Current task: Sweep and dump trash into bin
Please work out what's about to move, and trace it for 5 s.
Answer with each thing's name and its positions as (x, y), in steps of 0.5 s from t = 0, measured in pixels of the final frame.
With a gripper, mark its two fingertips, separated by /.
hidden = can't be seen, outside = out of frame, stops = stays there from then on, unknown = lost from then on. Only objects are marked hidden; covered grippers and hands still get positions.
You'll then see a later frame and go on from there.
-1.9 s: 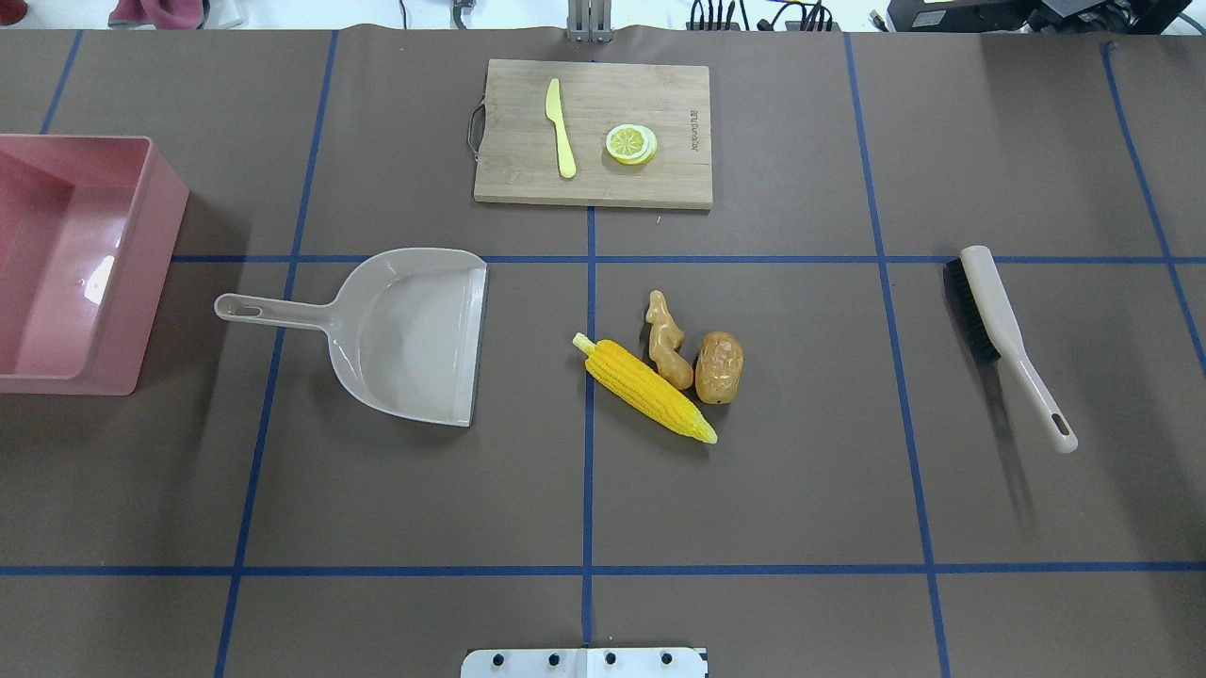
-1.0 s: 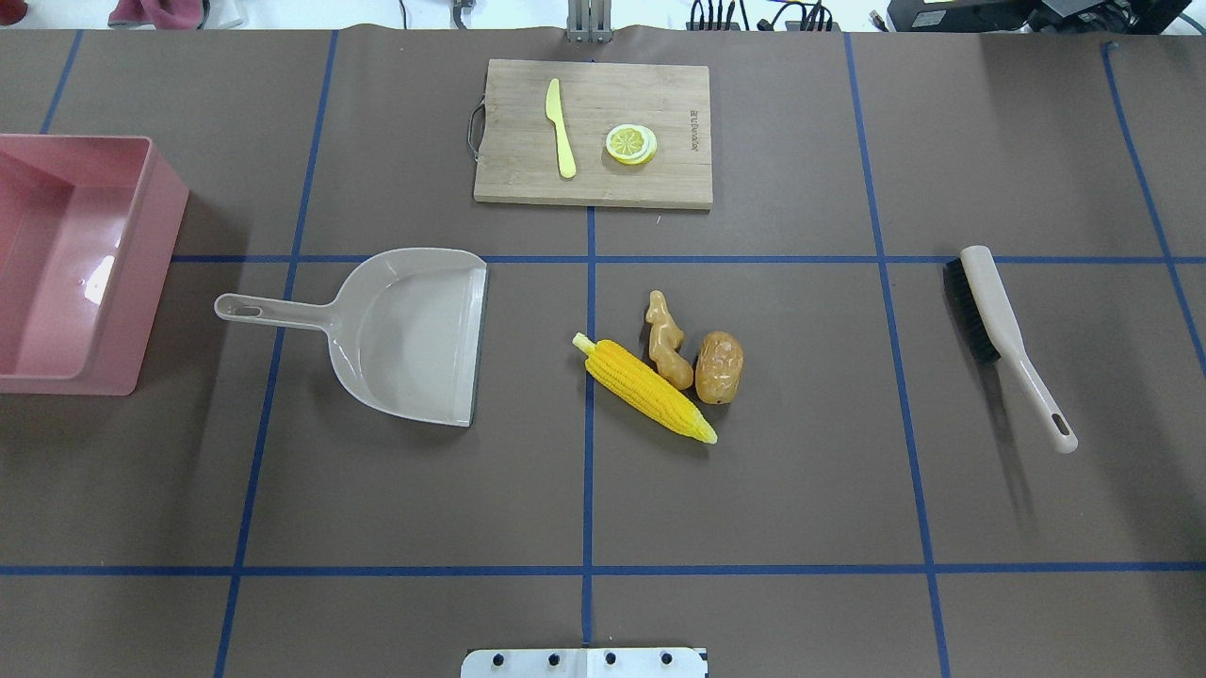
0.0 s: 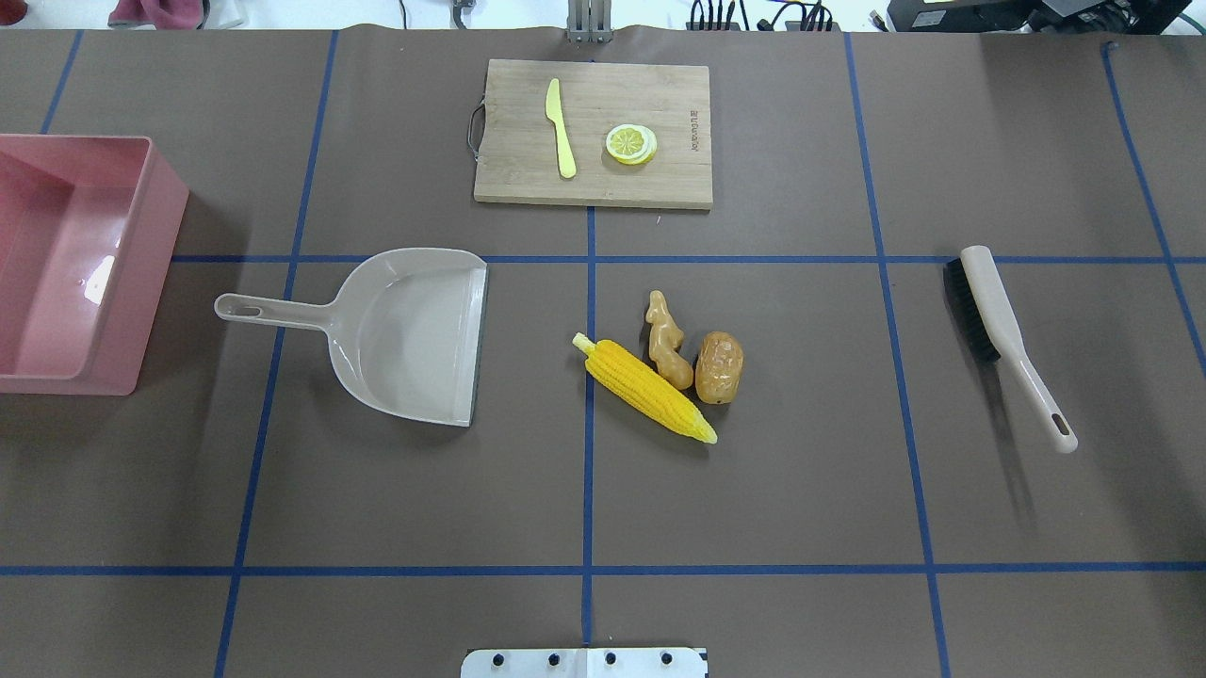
robot's left gripper: outside outside outside outside outside outside/(36, 190) (142, 155)/(152, 237) (180, 185)/(180, 261) (234, 233)/(230, 304) (279, 280)/(278, 344) (290, 310)/(286, 373)
robot's right gripper: outside outside (1116, 373)/(1200, 369) (1049, 390)/(1129, 380) (1020, 383)/(1098, 376) (1016, 398)/(1091, 395) (1013, 412)/(1083, 408) (1020, 414)/(1058, 411) (1016, 411)/(1054, 409) stops

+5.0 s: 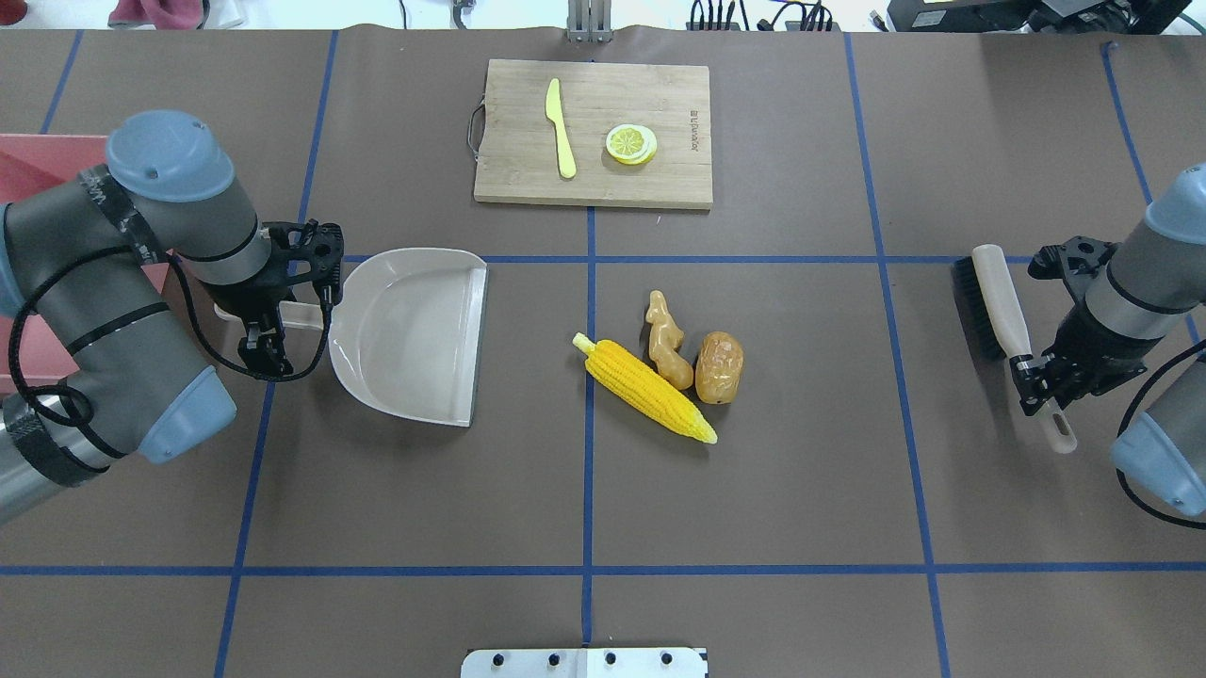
beige dustpan: (390, 331) (390, 331) (392, 329) (416, 319) (456, 318) (482, 332) (494, 347) (502, 351) (511, 356) stops
beige brush with black bristles: (1004, 330) (997, 318) (997, 293) (1004, 281) (998, 302) (951, 354) (885, 401) (828, 421) (771, 441) (759, 434) (718, 420)
tan ginger root: (667, 343) (667, 343) (667, 343) (667, 343) (667, 343) (667, 343) (667, 343) (667, 343) (667, 343) (665, 341) (639, 327)
brown potato: (718, 367) (718, 367) (718, 367) (718, 367) (718, 367) (718, 367) (718, 367) (718, 367) (718, 367) (717, 367) (678, 357)
robot's left gripper: (290, 310)/(285, 373) (288, 315)/(283, 374) (288, 338)/(287, 360) (313, 324)/(311, 346) (360, 309)/(358, 332) (384, 330)/(382, 353) (388, 341)/(386, 363) (396, 340)/(394, 362) (408, 351)/(406, 373) stops
robot's right gripper: (1022, 412)/(1047, 411) (1014, 403)/(1036, 402) (1014, 381)/(1035, 379) (1020, 373)/(1043, 371) (1024, 391)/(1047, 391) (977, 448)/(998, 446) (904, 510)/(926, 510) (843, 529)/(864, 530) (764, 530)/(786, 533) (754, 524)/(775, 527) (708, 507)/(729, 510)

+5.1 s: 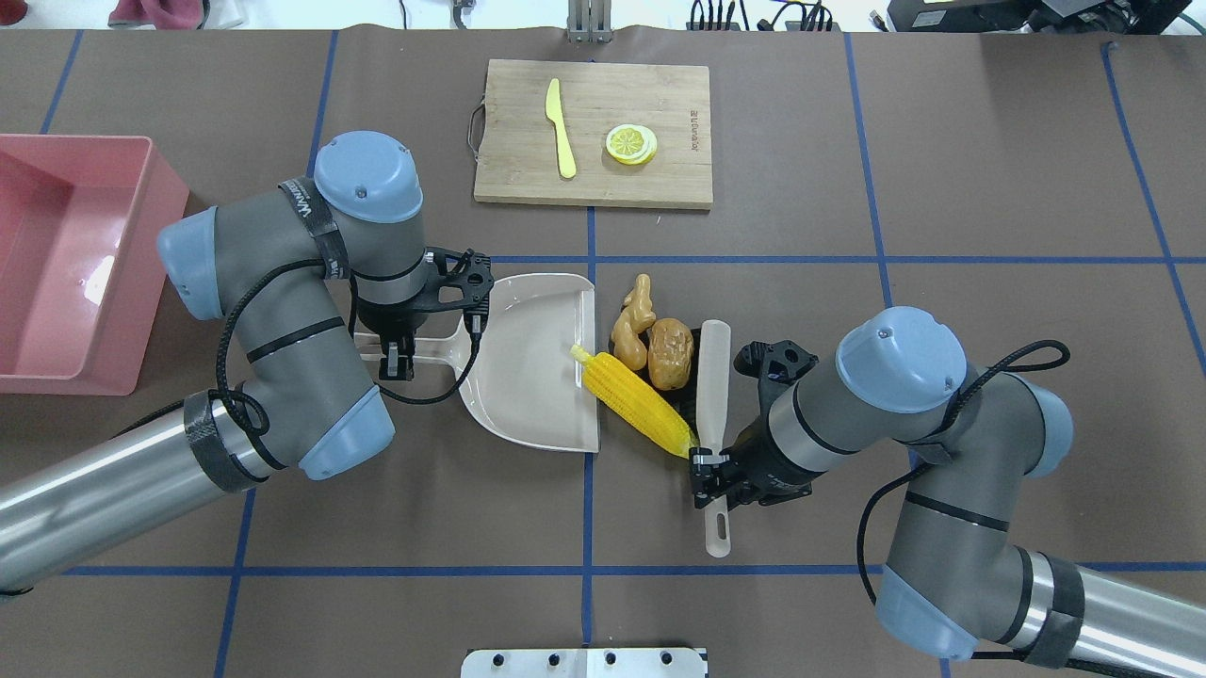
beige dustpan: (513, 360) (511, 360) (509, 361) (509, 362) (509, 362) (509, 362) (503, 362) (497, 361) stops
beige brush with black bristles: (709, 416) (668, 409) (634, 414) (611, 418) (637, 392) (716, 340) (721, 318) (724, 298) (705, 305) (677, 320) (645, 346)
yellow corn cob: (635, 401) (615, 405) (586, 410) (566, 416) (572, 419) (582, 426) (576, 425) (571, 423) (574, 413) (587, 398) (584, 398)
tan ginger root: (633, 324) (614, 307) (603, 299) (601, 296) (599, 294) (599, 294) (591, 294) (583, 294) (575, 292) (572, 291) (564, 293)
brown potato: (669, 354) (637, 346) (589, 341) (546, 346) (548, 341) (544, 343) (538, 343) (531, 343) (524, 340) (523, 328) (520, 327)
robot's left gripper: (408, 355)/(406, 377) (408, 355)/(405, 377) (407, 356)/(405, 377) (406, 356)/(404, 378) (406, 356)/(403, 378) (405, 355)/(403, 377) (401, 358)/(399, 380) (389, 360)/(387, 382) (380, 359)/(379, 381) stops
robot's right gripper: (697, 503)/(718, 506) (649, 495)/(670, 499) (607, 499)/(628, 504) (586, 505)/(608, 509) (608, 481)/(630, 486) (687, 425)/(710, 431) (735, 369)/(756, 369) (739, 384)/(759, 380) (726, 389)/(746, 385) (697, 404)/(718, 399) (646, 438)/(667, 434)

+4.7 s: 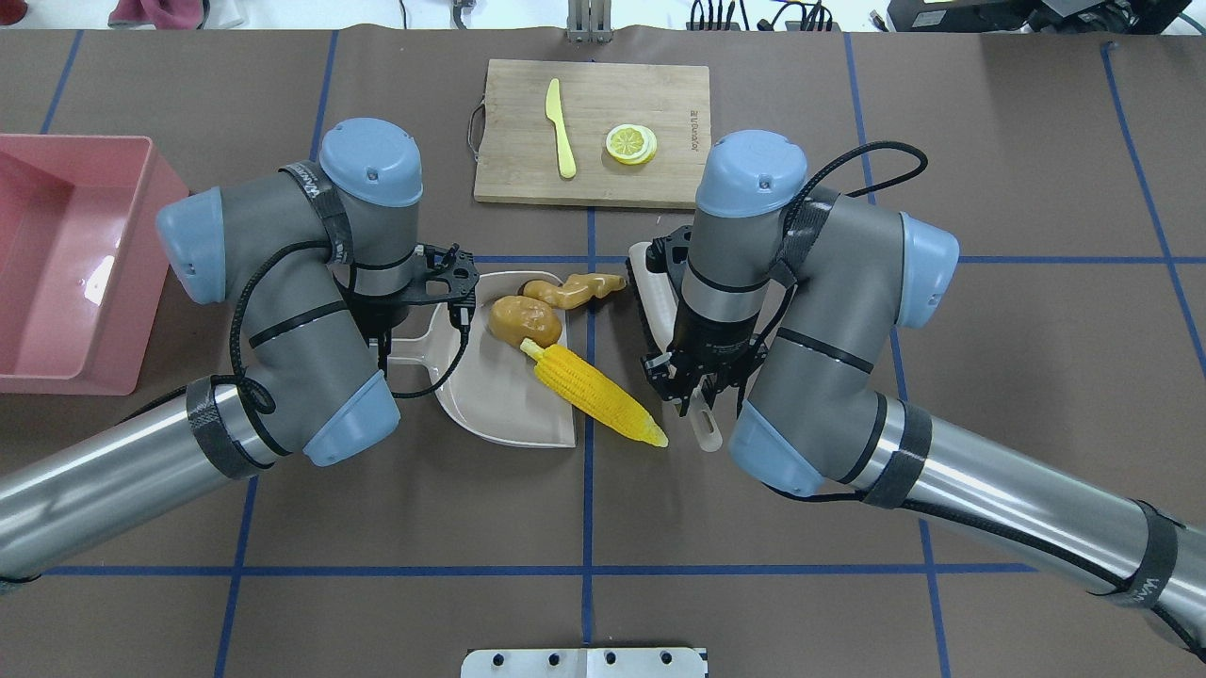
beige brush with black bristles: (665, 328) (632, 357) (598, 387) (565, 417) (624, 397) (708, 371) (756, 426) (756, 405) (723, 382) (678, 401) (626, 413)
yellow corn cob: (594, 392) (579, 402) (564, 413) (549, 423) (558, 406) (570, 378) (587, 375) (590, 377) (591, 388) (584, 394) (555, 387)
tan ginger root: (571, 290) (559, 295) (547, 300) (536, 305) (537, 304) (541, 303) (550, 299) (550, 300) (547, 303) (546, 303) hidden
brown potato: (524, 322) (518, 329) (513, 337) (507, 344) (512, 343) (518, 341) (526, 337) (525, 337) (523, 340) (521, 341) hidden
robot's right gripper: (680, 414)/(701, 409) (622, 457)/(644, 453) (573, 495)/(596, 493) (550, 505)/(574, 503) (578, 473)/(603, 472) (690, 464)/(716, 465) (744, 524)/(770, 525) (755, 496)/(779, 494) (726, 465)/(748, 463) (672, 479)/(694, 477) (633, 510)/(656, 510)

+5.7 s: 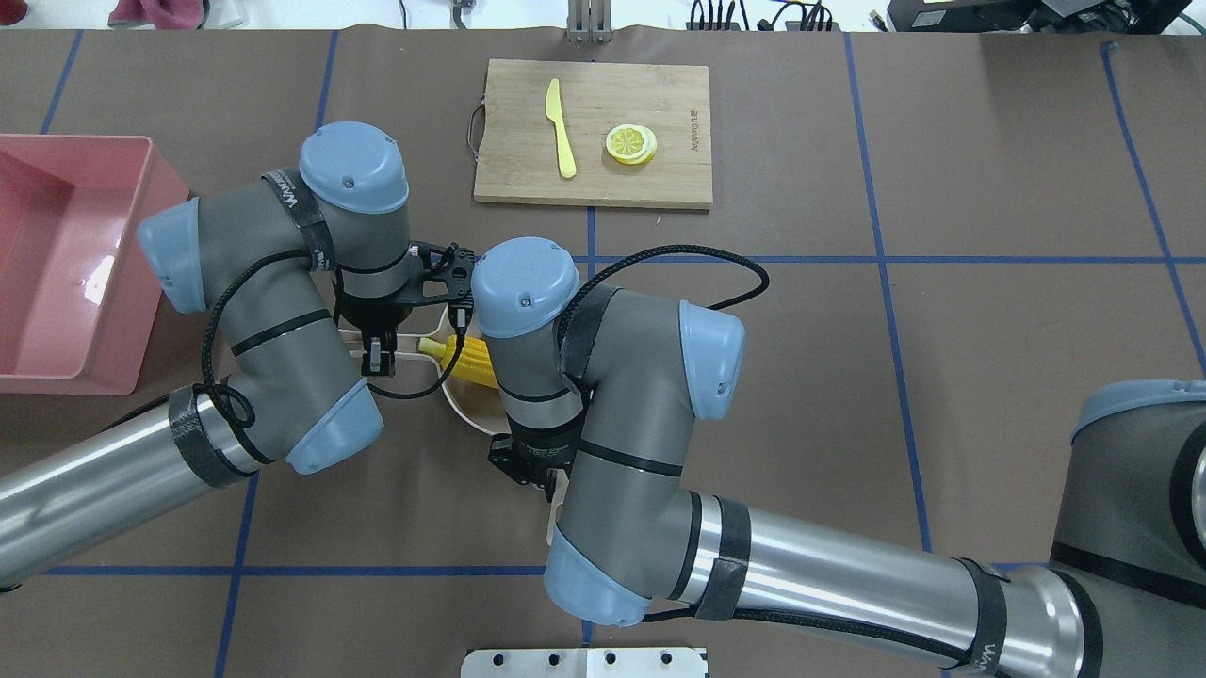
beige dustpan: (496, 354) (490, 351) (490, 346) (496, 341) (507, 330) (526, 304) (490, 248) (413, 173) (313, 117) (207, 92) (84, 90)
beige brush with black bristles: (548, 414) (531, 411) (577, 381) (682, 326) (822, 289) (927, 297) (965, 319) (966, 322) (952, 318) (941, 319) (942, 321)
yellow corn cob: (501, 369) (505, 367) (508, 364) (510, 361) (521, 352) (542, 328) (511, 282) (440, 217) (347, 159) (245, 125) (119, 113)
tan ginger root: hidden hidden hidden (552, 281) (557, 269) (568, 239) (523, 178) (438, 105) (331, 47) (222, 23) (107, 17)
brown potato: hidden hidden hidden (520, 320) (527, 312) (543, 287) (502, 232) (419, 162) (318, 106) (213, 77) (87, 68)
robot's left gripper: (389, 352)/(387, 374) (393, 347)/(391, 369) (395, 343)/(393, 365) (396, 336)/(393, 358) (401, 329)/(399, 351) (426, 317)/(426, 340) (399, 289)/(403, 314) (300, 225)/(309, 251) (201, 177)/(213, 202) (105, 184)/(118, 205) outside
robot's right gripper: (554, 500)/(577, 501) (537, 503)/(561, 505) (566, 489)/(591, 492) (655, 437)/(680, 441) (826, 377)/(853, 377) (947, 390)/(972, 386) (991, 411)/(1015, 407) (981, 406)/(1002, 404) (955, 399)/(977, 399) (943, 402)/(964, 403) (943, 402)/(964, 403)

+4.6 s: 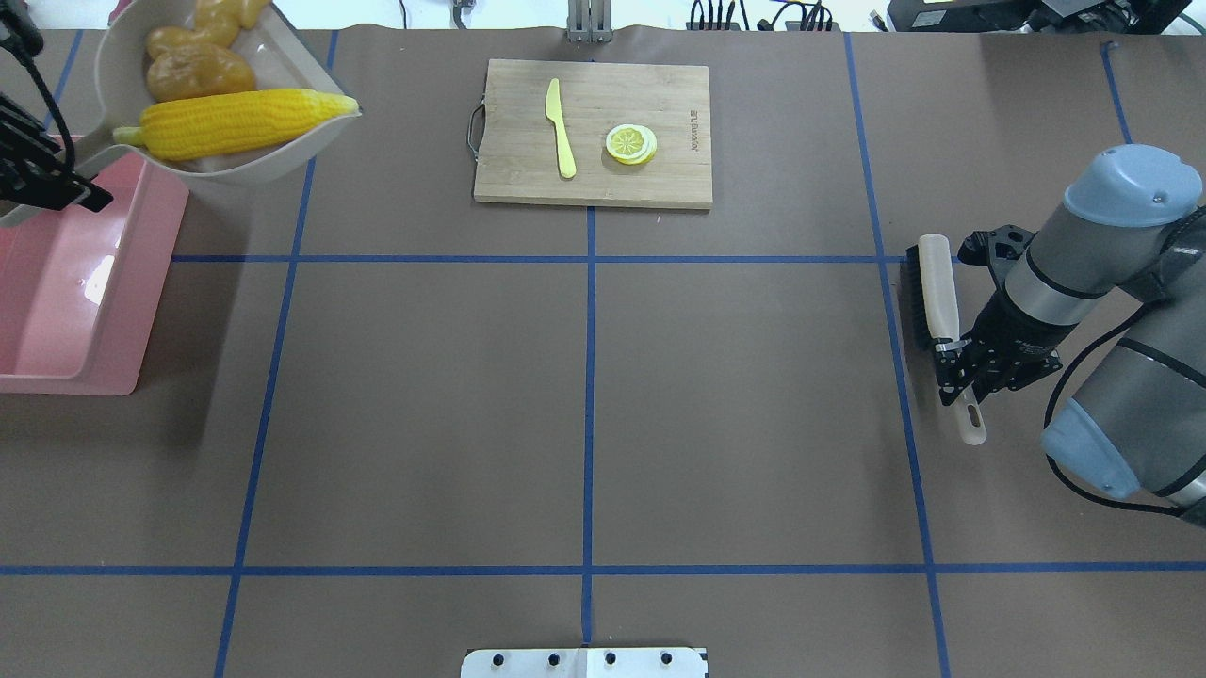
beige dustpan: (196, 90) (78, 96) (29, 147) (6, 192) hidden hidden hidden hidden hidden hidden hidden
yellow corn cob: (234, 122) (111, 117) (32, 151) (2, 194) hidden hidden hidden hidden hidden (4, 260) (39, 260)
tan ginger root: (211, 23) (107, 17) hidden hidden hidden hidden hidden hidden hidden (4, 151) (85, 195)
brown potato: (202, 75) (87, 68) hidden hidden hidden hidden hidden hidden hidden hidden (117, 241)
robot's left gripper: (94, 184)/(107, 206) outside outside outside outside outside outside outside outside outside outside
robot's right gripper: (942, 402)/(963, 404) (943, 401)/(964, 403) (944, 403)/(967, 406) (931, 395)/(989, 401) (943, 352)/(1015, 359) (1090, 284)/(1166, 279) outside outside outside outside outside

